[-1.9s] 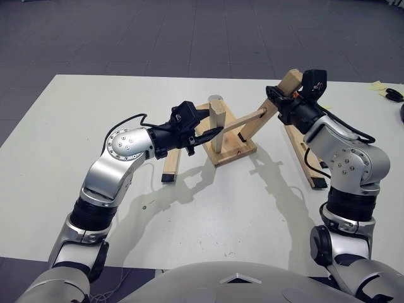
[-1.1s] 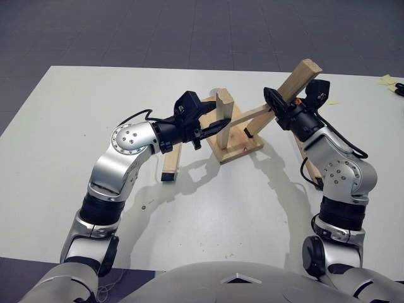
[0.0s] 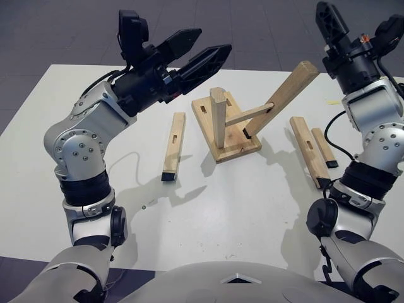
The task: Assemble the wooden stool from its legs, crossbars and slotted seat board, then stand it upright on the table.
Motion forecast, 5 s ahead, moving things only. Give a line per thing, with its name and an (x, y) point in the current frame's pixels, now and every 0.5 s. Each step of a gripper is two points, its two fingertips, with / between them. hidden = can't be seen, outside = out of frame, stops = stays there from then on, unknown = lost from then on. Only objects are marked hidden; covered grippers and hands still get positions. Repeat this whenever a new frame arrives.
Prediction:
slotted wooden seat board: (226, 126) (211, 124) stops
wooden stool leg: (218, 117) (184, 114) (181, 109) (181, 110) (181, 111) (183, 111) (181, 111) (182, 112) (179, 110) stops
wooden stool leg: (281, 100) (250, 107) (249, 108) (249, 109) (250, 112) (251, 112) (249, 113) stops
short wooden crossbar: (249, 115) (215, 116) (215, 116) (215, 117) (215, 119) (216, 119) (214, 119) stops
left gripper: (232, 46)/(202, 30) (232, 57)/(199, 44) (174, 0)/(136, 0) (205, 14)/(170, 19) (218, 21)/(185, 28) (220, 18)/(187, 27) (221, 21)/(188, 30) (225, 23)/(192, 33) outside (165, 94)/(123, 93) (160, 97)/(116, 95)
right gripper: (319, 2)/(347, 13) (279, 49)/(304, 64) (287, 0)/(312, 16) (262, 0)/(290, 5) (234, 17)/(260, 26) (270, 4)/(298, 7) (239, 12)/(266, 26) (244, 7)/(269, 30) (283, 43)/(317, 64) (274, 100)/(308, 110) (291, 105)/(326, 117)

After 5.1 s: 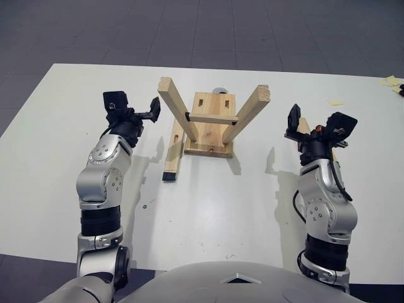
slotted wooden seat board: (211, 124) (213, 127) (212, 127) (212, 128) (216, 129) (222, 128) (230, 129) (240, 130) (245, 126) (252, 122) (252, 122)
wooden stool leg: (178, 109) (184, 116) (183, 116) (183, 117) (193, 120) (211, 123) (239, 125) (285, 121) (302, 109) (314, 100) (314, 100)
wooden stool leg: (247, 114) (253, 114) (253, 115) (252, 116) (259, 115) (273, 109) (286, 101) (295, 88) (294, 75) (292, 66) (292, 66)
short wooden crossbar: (212, 119) (218, 122) (217, 122) (217, 124) (224, 125) (238, 123) (259, 118) (290, 105) (293, 95) (298, 88) (298, 88)
left gripper: (158, 97)/(114, 96) (176, 109)/(133, 99) (178, 54)/(125, 51) (193, 16)/(139, 14) (193, 35)/(151, 33) (174, 26)/(134, 29) (165, 23)/(127, 31) (182, 41)/(145, 46) (182, 49)/(146, 52) (185, 55)/(149, 57) (187, 57)/(151, 58)
right gripper: (296, 104)/(332, 116) (264, 105)/(295, 105) (275, 80)/(311, 89) outside (247, 36)/(273, 51) (246, 69)/(272, 73) (266, 72)/(293, 69) (314, 28)/(344, 25) (278, 99)/(306, 87) (254, 151)/(279, 134) (280, 114)/(312, 112)

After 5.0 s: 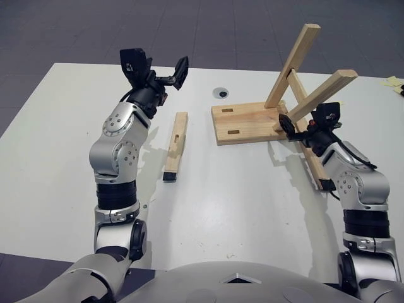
slotted wooden seat board: (252, 122) (252, 122) (241, 128) (229, 134) (220, 139) (220, 139) (221, 140) (225, 147) stops
wooden stool leg: (314, 100) (314, 100) (300, 98) (286, 95) (275, 93) stops
wooden stool leg: (292, 66) (292, 66) (269, 67) (247, 69) (229, 70) (229, 70) (227, 71) (220, 77) stops
short wooden crossbar: (298, 88) (298, 88) (280, 88) (262, 87) (247, 87) (247, 87) (247, 88) (245, 90) stops
wooden leg with black tip: (175, 147) (175, 147) (173, 147) (170, 148) (169, 148) (169, 148) (167, 148) (159, 149) stops
left gripper: (187, 57)/(151, 58) (189, 60)/(154, 61) (187, 76)/(153, 70) (185, 91)/(151, 79) (184, 113)/(158, 90) (202, 136)/(187, 106) (192, 108)/(167, 83) (200, 140)/(186, 110) (197, 136)/(176, 110) (181, 91)/(141, 79) (181, 95)/(141, 82)
right gripper: (280, 114)/(312, 112) (284, 117)/(302, 118) (276, 125)/(295, 120) (268, 133)/(289, 122) (262, 140)/(288, 123) (280, 129)/(310, 119) (275, 137)/(305, 127) (283, 139)/(312, 130) (325, 134)/(356, 133) (323, 155)/(350, 152) (319, 157)/(335, 155)

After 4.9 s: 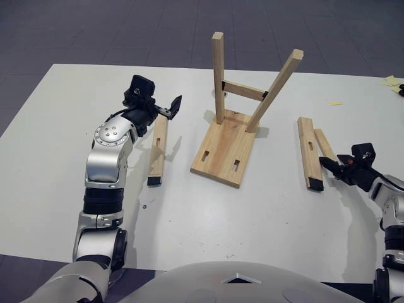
wooden leg with black tip: (158, 150) (158, 150) (158, 150) (158, 150) (158, 150) (158, 150) (158, 150) (158, 150) (158, 149) (164, 149) (167, 149)
short wooden crossbar: (326, 149) (319, 146) (278, 99) (236, 51) (226, 49) (217, 61) (182, 88) (147, 114) (141, 123) (148, 123) (154, 123)
left gripper: (182, 95)/(143, 82) (176, 92)/(136, 81) (205, 55)/(176, 50) (234, 19)/(215, 18) (236, 14)/(221, 15) (225, 23)/(210, 25) (182, 57)/(171, 59) (140, 92)/(133, 93) (134, 104)/(127, 105) (143, 104)/(136, 106) (149, 103)/(142, 105)
right gripper: (319, 158)/(337, 155) (318, 153)/(328, 152) (279, 117)/(292, 111) (241, 81)/(256, 70) (230, 80)/(244, 68) (228, 88)/(244, 74) (237, 94)/(263, 75) (246, 100)/(282, 76) (247, 103)/(286, 77) stops

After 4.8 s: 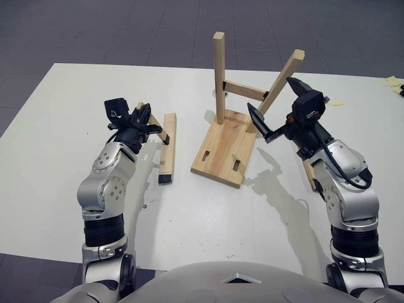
wooden leg with black tip: (167, 148) (166, 149) (166, 150) (165, 151) (161, 149) (157, 148) (151, 148) (141, 149) stops
short wooden crossbar: (153, 123) (154, 123) (154, 123) (155, 123) (150, 122) (146, 123) (137, 121) (119, 108) (122, 127) (122, 124) (124, 119)
left gripper: (149, 104)/(142, 105) (150, 103)/(143, 105) (151, 103)/(144, 105) (152, 103)/(145, 104) (147, 101)/(140, 103) (143, 102)/(136, 104) (135, 101)/(127, 104) (112, 86)/(104, 90) (111, 109)/(104, 111) (113, 106)/(106, 109) (116, 100)/(109, 102)
right gripper: (247, 104)/(287, 78) (246, 104)/(285, 79) (245, 105)/(284, 80) (244, 106)/(282, 81) (244, 106)/(283, 80) (243, 106)/(282, 80) (241, 106)/(280, 80) (240, 108)/(278, 82) stops

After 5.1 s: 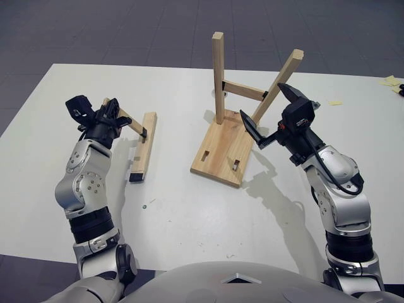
short wooden crossbar: (125, 117) (125, 119) (125, 120) (128, 121) (135, 122) stops
left gripper: (116, 98)/(109, 101) (117, 100)/(110, 102) (118, 101)/(111, 103) (123, 102)/(116, 105) (133, 103)/(125, 105) (140, 104)/(131, 106) (141, 104)/(128, 105) (139, 91)/(118, 89) (136, 53)/(104, 52) (143, 57)/(103, 56) (144, 60)/(103, 58)
right gripper: (240, 110)/(278, 83) (240, 110)/(277, 84) (240, 110)/(277, 84) (240, 109)/(277, 83) (239, 107)/(278, 80) (239, 105)/(278, 78) (239, 103)/(278, 75) (237, 104)/(276, 76) (236, 105)/(274, 77) (233, 108)/(270, 80) (229, 112)/(266, 84)

